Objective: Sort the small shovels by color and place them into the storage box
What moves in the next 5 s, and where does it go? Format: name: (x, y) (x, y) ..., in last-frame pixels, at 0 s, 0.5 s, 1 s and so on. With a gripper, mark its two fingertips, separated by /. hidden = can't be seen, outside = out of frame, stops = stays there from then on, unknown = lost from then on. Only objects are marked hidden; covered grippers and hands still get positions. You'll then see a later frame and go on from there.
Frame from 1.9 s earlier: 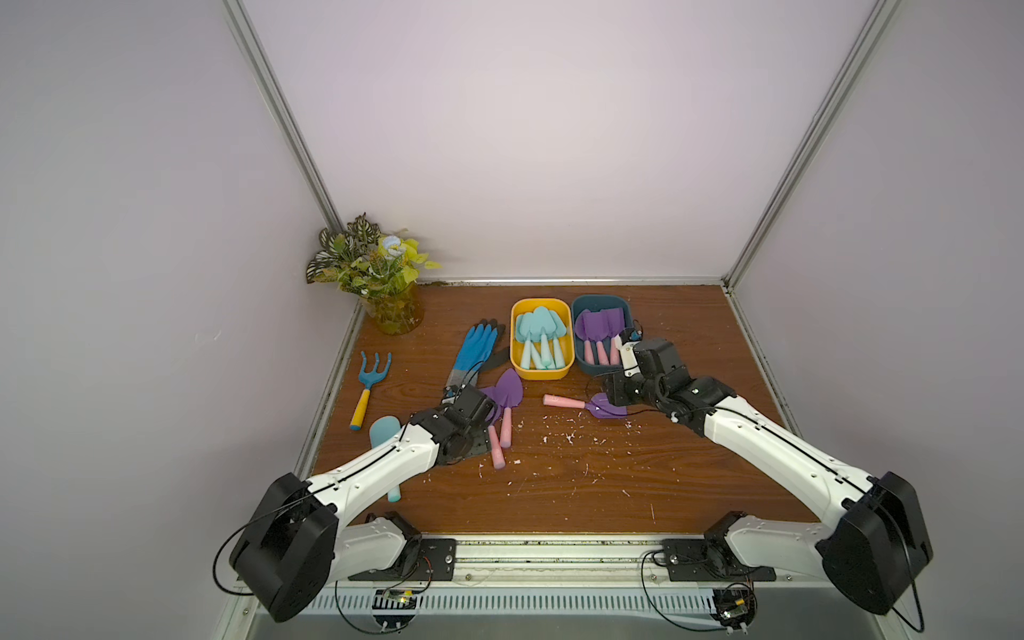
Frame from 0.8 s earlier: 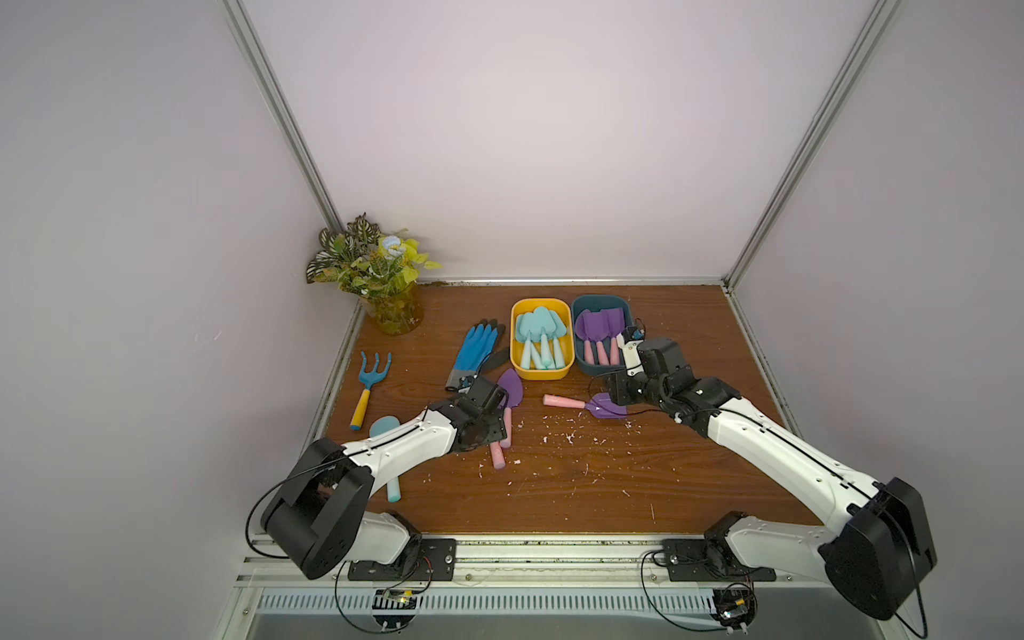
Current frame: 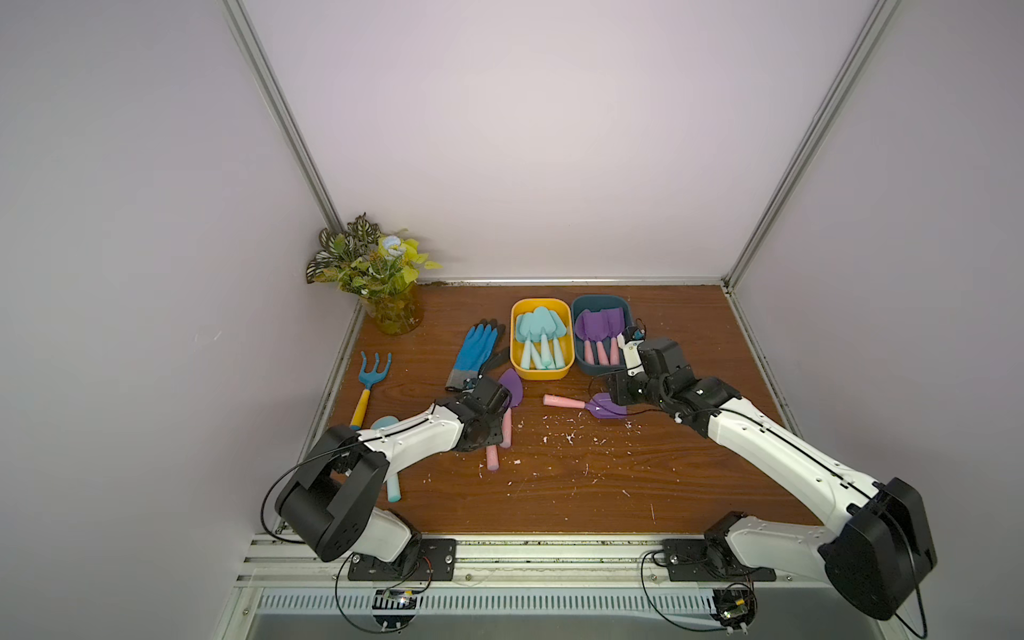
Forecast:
purple shovel with pink handle: (488, 427) (484, 430) (483, 430) (479, 430) (480, 416) (481, 403) (517, 364) (593, 314) (607, 319) (605, 326) (605, 328)
robot's left gripper: (476, 437)/(495, 431) (469, 441)/(489, 437) (469, 443)/(485, 440) (472, 442)/(482, 440) (476, 436)/(484, 435) (473, 426)/(482, 425) (518, 365)/(526, 364) (595, 316)/(604, 316) (603, 330)/(611, 330) stops
robot's right gripper: (605, 378)/(622, 376) (605, 378)/(622, 376) (605, 379)/(622, 376) (604, 379)/(622, 377) (605, 381)/(623, 379) (602, 378)/(619, 378) (619, 383)/(638, 383) (640, 414)/(662, 413) stops

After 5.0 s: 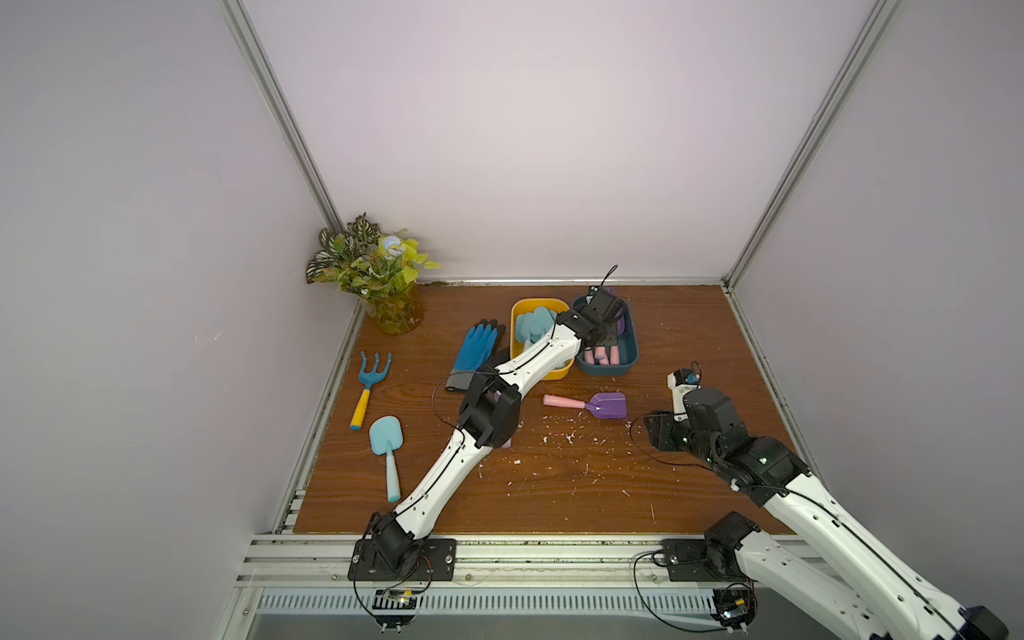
robot's left gripper: (599, 333)/(606, 333) (598, 341)/(605, 341) (597, 343)/(604, 343) (595, 342)/(607, 342) (594, 310)/(617, 310) (490, 339)/(517, 336) (400, 426)/(429, 413) (393, 468)/(421, 449) (379, 487)/(403, 463) (386, 484)/(405, 466) (394, 480)/(406, 468)
robot's right gripper: (645, 416)/(665, 417) (644, 416)/(665, 416) (644, 416)/(665, 416) (644, 416)/(665, 416) (644, 415)/(666, 416) (632, 408)/(653, 410) (622, 409)/(641, 410) (612, 417)/(629, 418) (604, 418)/(621, 417) stops

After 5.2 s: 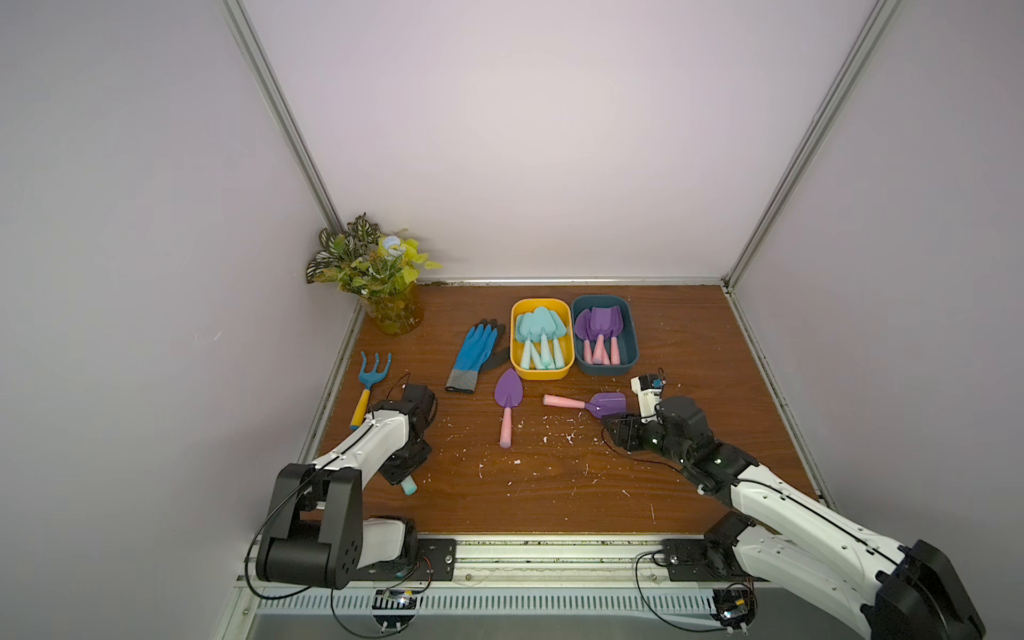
light blue shovel: (392, 454) (394, 451) (406, 433) (421, 411) (460, 374) (518, 326) (531, 329) (539, 333) stops
robot's left gripper: (396, 478)/(406, 468) (400, 476)/(408, 469) (424, 453)/(431, 447) (434, 425)/(442, 420) (465, 390)/(473, 387) (515, 342)/(524, 340) (533, 333)/(541, 333) (536, 342)/(544, 342) stops
robot's right gripper: (602, 418)/(620, 417) (603, 420)/(620, 420) (621, 397)/(640, 399) (627, 384)/(647, 387) (630, 385)/(651, 389) (638, 384)/(659, 387) (640, 384)/(661, 387) (638, 392)/(659, 394) stops

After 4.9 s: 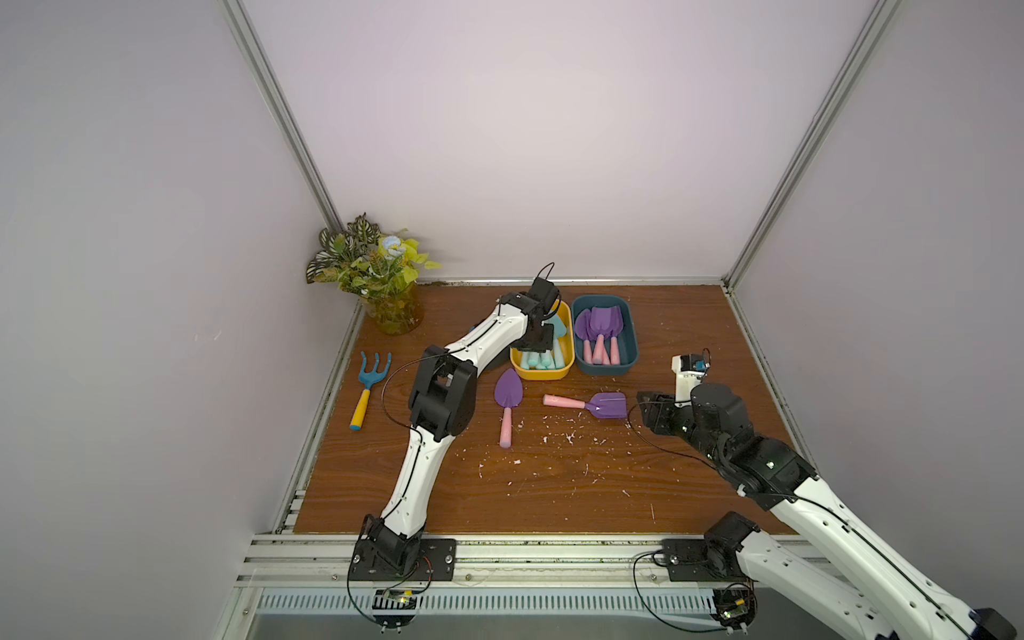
robot's left gripper: (534, 347)/(541, 347) (533, 348)/(542, 349) (535, 333)/(554, 335) (481, 327)/(515, 331) (417, 377)/(458, 375) (412, 396)/(452, 393) stops
robot's right gripper: (638, 392)/(660, 394) (638, 392)/(660, 394) (637, 393)/(659, 395) (615, 392)/(635, 398) (574, 396)/(593, 409) (574, 393)/(587, 417) (565, 391)/(574, 418) (559, 385)/(566, 413) (550, 391)/(558, 417) (550, 396)/(557, 418) (551, 402)/(556, 419)

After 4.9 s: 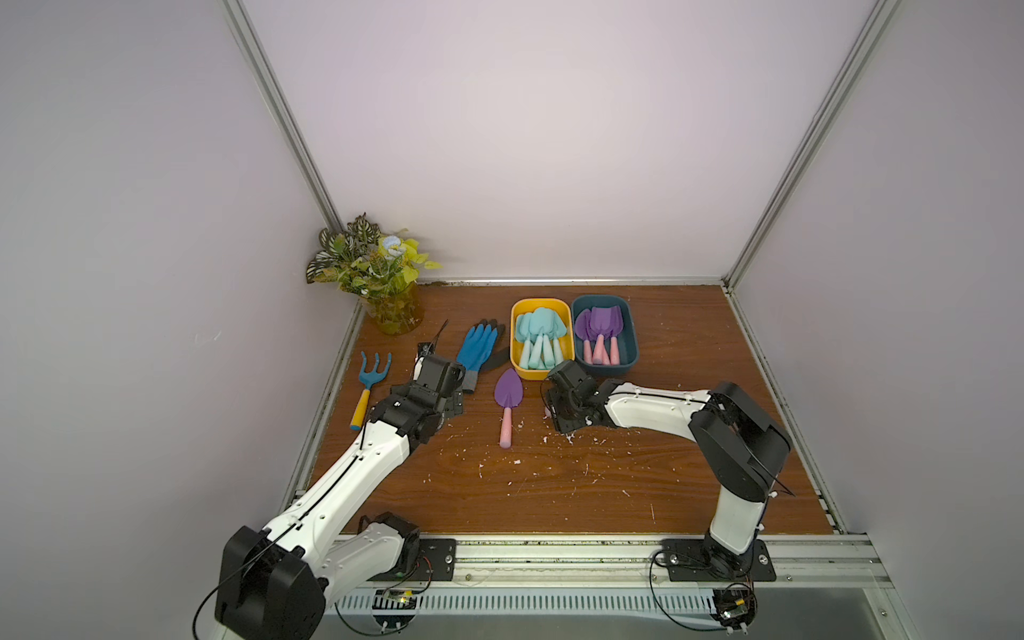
purple shovel with pink handle: (587, 405) (587, 406) (589, 405) (597, 409) (616, 419) (600, 414) (592, 417) (592, 416) (595, 407) (600, 378) (606, 345)
robot's right gripper: (550, 401)/(555, 418) (556, 407)/(560, 422) (563, 415)/(568, 429) (568, 422)/(572, 431) (594, 437)/(601, 445) (589, 441)/(599, 444) (584, 444)/(594, 446) (579, 444)/(594, 447) (590, 441)/(599, 442) (605, 374)/(615, 375) (614, 341)/(623, 340)

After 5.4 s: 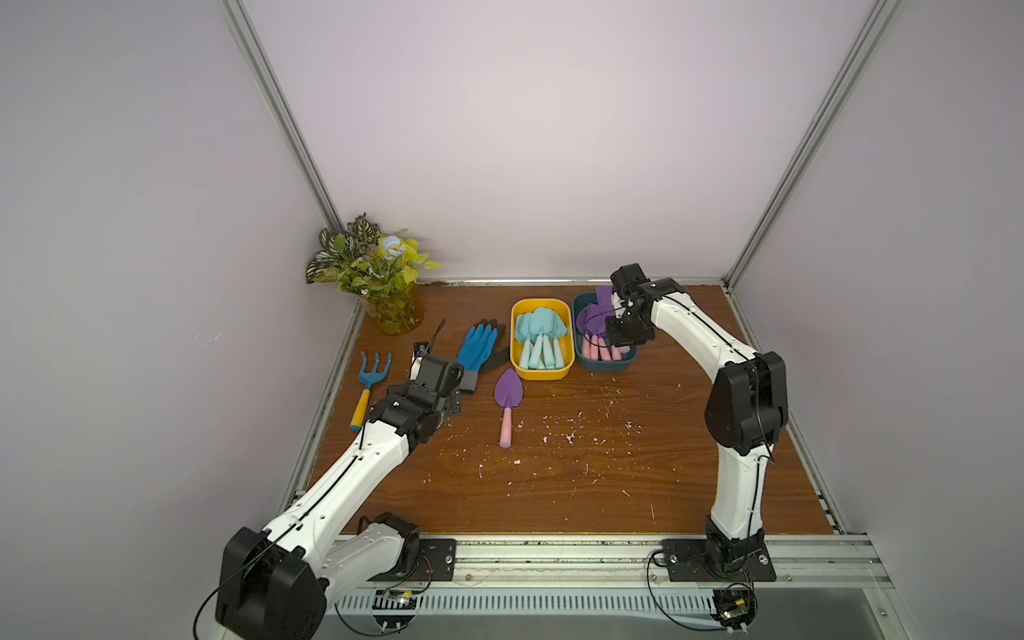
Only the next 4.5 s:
robot's left gripper: (402, 395)/(444, 388) (401, 395)/(443, 388) (400, 395)/(443, 388) (400, 395)/(443, 388) (400, 395)/(443, 388) (402, 395)/(443, 388) (443, 407)/(476, 404) (479, 422)/(508, 421) (487, 434)/(511, 435) (494, 431)/(513, 433)
robot's right gripper: (617, 340)/(625, 339) (614, 349)/(622, 348) (613, 348)/(621, 347) (613, 357)/(621, 356) (608, 353)/(624, 350) (631, 305)/(650, 305) (637, 365)/(655, 366) (638, 376)/(656, 376) stops

